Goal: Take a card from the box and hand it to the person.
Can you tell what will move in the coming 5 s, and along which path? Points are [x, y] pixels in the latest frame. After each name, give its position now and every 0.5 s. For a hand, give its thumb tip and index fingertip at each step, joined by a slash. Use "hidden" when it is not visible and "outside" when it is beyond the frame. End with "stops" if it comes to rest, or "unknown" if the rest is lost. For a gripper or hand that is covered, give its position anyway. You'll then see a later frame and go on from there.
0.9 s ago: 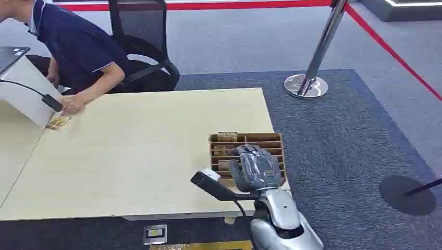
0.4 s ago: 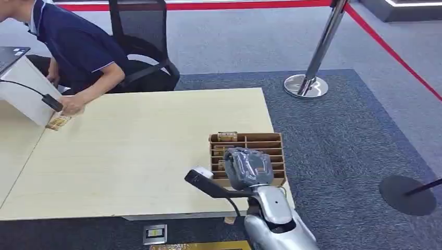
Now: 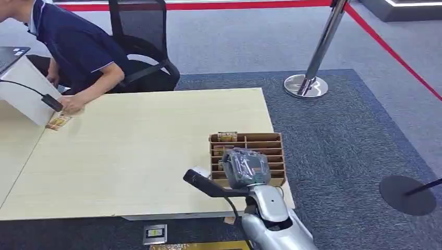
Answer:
small gold printed card: [228, 165] [228, 165] [228, 165] [228, 165] [228, 165] [228, 165] [228, 165] [228, 165] [228, 165] [227, 164] [231, 156]
small gold printed card: [227, 137] [227, 137] [227, 137] [227, 137] [227, 137] [227, 137] [227, 137] [227, 137] [229, 136] [239, 134] [241, 134]

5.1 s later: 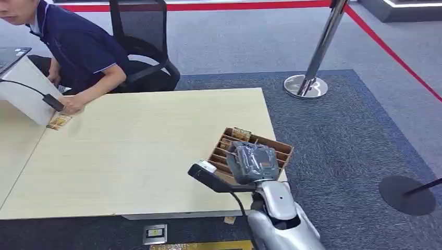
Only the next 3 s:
small gold printed card: [232, 154] [211, 120] [176, 101] [160, 108] [137, 117] [101, 117] [65, 117]
gray five-fingered robot hand: [229, 156]/[231, 148] [209, 122]/[210, 115] [177, 103]/[176, 95] [161, 111]/[160, 103] [172, 126]/[181, 112] [221, 142]/[256, 109] [270, 157]/[330, 107]
human hand on the right: [59, 109]/[61, 115] [59, 109]/[61, 115] [121, 98]/[135, 103] [145, 111]/[155, 113] [130, 118]/[134, 122] [103, 115]/[106, 120] [75, 113]/[78, 117]

